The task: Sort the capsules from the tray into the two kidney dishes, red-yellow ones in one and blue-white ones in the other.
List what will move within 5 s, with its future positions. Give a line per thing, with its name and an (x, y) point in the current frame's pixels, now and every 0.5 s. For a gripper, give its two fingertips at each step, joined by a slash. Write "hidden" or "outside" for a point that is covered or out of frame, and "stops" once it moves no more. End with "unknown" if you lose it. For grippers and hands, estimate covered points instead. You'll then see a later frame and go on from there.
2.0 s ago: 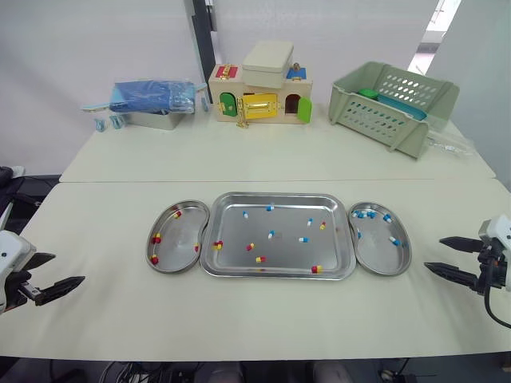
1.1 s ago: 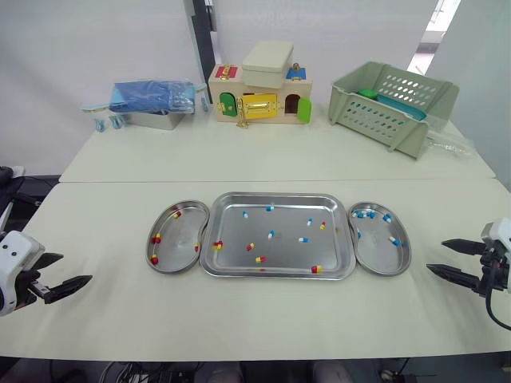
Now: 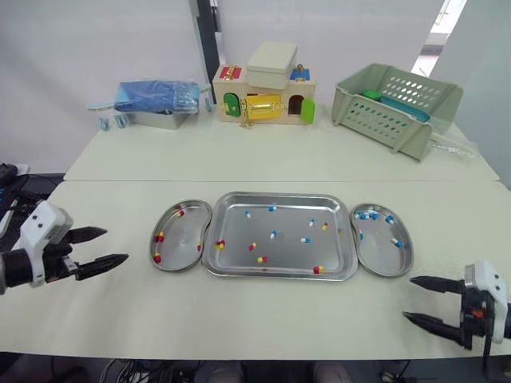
red-yellow capsule: (222, 244) (220, 245) (220, 245) (220, 245) hidden hidden (220, 245) (215, 242) (206, 236) (197, 231) (169, 241)
left gripper: (108, 231)/(129, 255) (192, 206)/(198, 240) (217, 212)/(210, 243) (225, 228)/(215, 254) (226, 233)/(220, 252) (226, 235)/(220, 250) (225, 236)/(219, 250) (219, 234)/(214, 246) (209, 231)/(206, 240) (198, 228)/(197, 234) (169, 239)/(172, 243)
right gripper: (410, 279)/(402, 312) (356, 274)/(343, 315) (347, 274)/(333, 313) (341, 278)/(325, 315) (340, 279)/(323, 315) (338, 280)/(321, 316) (336, 281)/(318, 317) (333, 283)/(316, 321) (330, 286)/(316, 327) (328, 289)/(315, 333) (326, 286)/(317, 331)

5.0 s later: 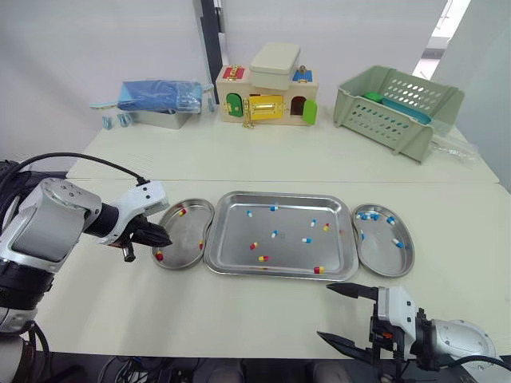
red-yellow capsule: (169, 241) (178, 235) (168, 224) (174, 222) (176, 222) (176, 222) (176, 223) (176, 223) (173, 224) (170, 224) (167, 224)
left gripper: (169, 239)/(172, 243) (173, 227)/(183, 244) (168, 216)/(184, 241) (86, 262)/(119, 281) (57, 274)/(96, 290) (86, 278)/(124, 298) (126, 283)/(163, 308) (166, 288)/(201, 318) (159, 286)/(197, 311) (152, 284)/(193, 305) (145, 282)/(188, 298)
right gripper: (326, 286)/(317, 331) (327, 285)/(318, 329) (351, 281)/(341, 321) (423, 262)/(410, 291) (437, 254)/(425, 280) (440, 250)/(427, 275) (443, 246)/(430, 271) (446, 242)/(433, 267) (379, 229)/(368, 251) (311, 216)/(303, 235) (244, 203)/(239, 219)

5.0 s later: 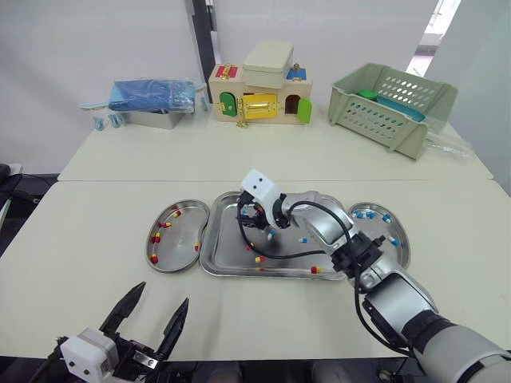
blue-white capsule: (245, 214) hidden hidden hidden (386, 230) (380, 243) (373, 242) stops
left gripper: (145, 282)/(188, 298) (145, 280)/(190, 296) (150, 280)/(193, 297) (166, 282)/(202, 309) (188, 284)/(213, 327) (197, 278)/(219, 324) (186, 276)/(210, 317) (120, 273)/(149, 304) (51, 276)/(86, 301) (67, 269)/(98, 296) (112, 246)/(136, 277)
right gripper: (244, 203)/(239, 219) (242, 206)/(238, 222) (242, 211)/(238, 223) (290, 218)/(287, 226) (370, 227)/(367, 230) (387, 233)/(382, 239) (396, 237)/(380, 264) (408, 261)/(400, 294) (429, 270)/(423, 304) (423, 271)/(416, 307) (396, 274)/(389, 312)

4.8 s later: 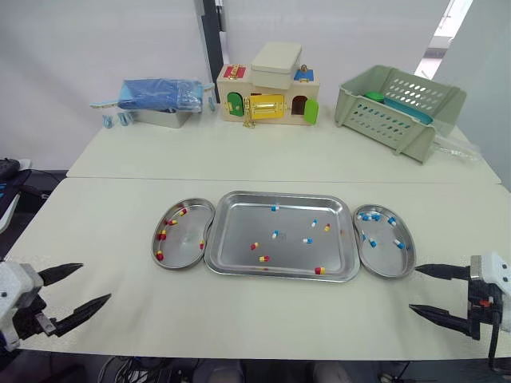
red-yellow capsule: (254, 246) (256, 245) (253, 246) (253, 246) (254, 246) (255, 246) (254, 244) (211, 232) (185, 228) hidden (180, 242)
left gripper: (84, 264)/(112, 294) (153, 219)/(172, 252) (228, 219)/(230, 253) (239, 217)/(253, 245) (245, 225)/(258, 249) (252, 234)/(261, 251) (253, 240)/(257, 246) (212, 230)/(213, 233) (187, 226)/(187, 229) (176, 222)/(192, 234) (125, 247)/(152, 266)
right gripper: (414, 268)/(409, 305) (368, 282)/(360, 324) (361, 287)/(347, 327) (362, 283)/(344, 321) (362, 285)/(345, 322) (363, 287)/(345, 323) (363, 287)/(346, 324) (353, 288)/(341, 330) (348, 288)/(339, 333) (348, 289)/(339, 333) (380, 277)/(370, 316)

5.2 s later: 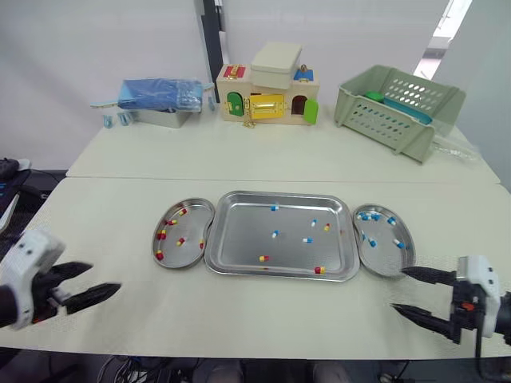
red-yellow capsule: (264, 259) (266, 259) (267, 259) (266, 259) (264, 259) (264, 259) (264, 259) (264, 258) (247, 253) (203, 240) (193, 239)
left gripper: (93, 265)/(121, 285) (49, 292)/(81, 313) (95, 272)/(121, 298) (185, 241)/(200, 274) (250, 233)/(254, 266) (264, 240)/(265, 259) (267, 246)/(267, 263) (267, 252)/(267, 262) (249, 250)/(250, 255) (205, 237)/(205, 242) (181, 226)/(193, 240)
right gripper: (401, 270)/(390, 304) (432, 260)/(420, 290) (419, 274)/(410, 308) (381, 283)/(371, 321) (353, 284)/(339, 322) (349, 281)/(332, 317) (347, 277)/(330, 313) (346, 278)/(328, 314) (342, 278)/(327, 317) (333, 278)/(323, 320) (331, 281)/(322, 324)

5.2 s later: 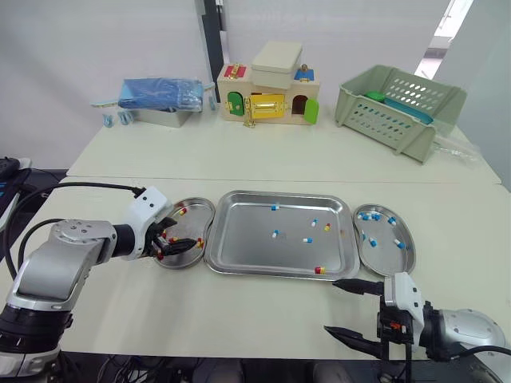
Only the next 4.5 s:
left gripper: (177, 223)/(197, 242) (136, 231)/(158, 255) (57, 277)/(87, 300) (67, 278)/(96, 301) (121, 287)/(146, 320) (167, 292)/(195, 327) (183, 288)/(220, 318) (185, 286)/(223, 314) (184, 290)/(221, 318) (184, 292)/(221, 321)
right gripper: (332, 282)/(323, 326) (366, 277)/(358, 316) (433, 263)/(420, 290) (435, 257)/(422, 284) (408, 234)/(401, 267) (344, 214)/(337, 246) (280, 208)/(267, 234) (271, 220)/(260, 242) (270, 228)/(262, 246) (269, 228)/(263, 240)

